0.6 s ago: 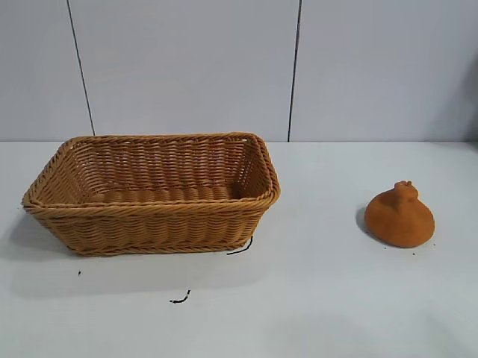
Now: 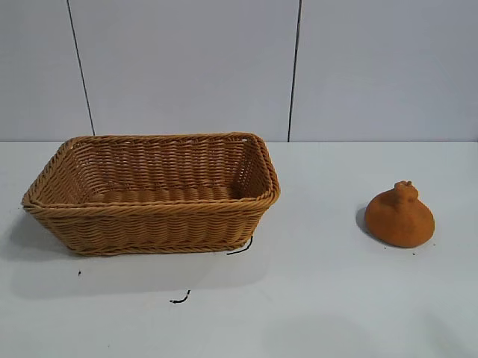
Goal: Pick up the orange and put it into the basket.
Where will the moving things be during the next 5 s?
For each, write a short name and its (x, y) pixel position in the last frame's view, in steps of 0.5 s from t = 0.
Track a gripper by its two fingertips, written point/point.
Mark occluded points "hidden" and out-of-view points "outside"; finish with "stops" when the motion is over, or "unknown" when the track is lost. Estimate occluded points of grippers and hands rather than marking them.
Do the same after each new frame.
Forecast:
orange with knobby top: (400, 216) (400, 216) (400, 216) (400, 216) (399, 209) (398, 170) (370, 127) (302, 78) (198, 114) (170, 174) (172, 190)
black robot gripper: outside outside (408, 131)/(477, 130) (391, 173)/(461, 173) (375, 213)/(440, 213) (386, 176)/(429, 166) (367, 135)/(395, 118) (299, 88)/(327, 69) (194, 125)/(222, 108) (159, 171)/(201, 156) (202, 130)/(264, 116)

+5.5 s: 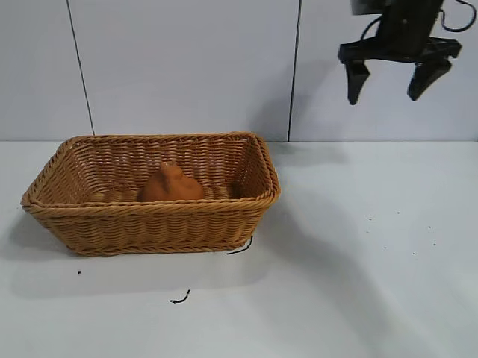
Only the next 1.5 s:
black robot gripper: (353, 104)/(413, 101) (390, 120)/(455, 117) outside outside

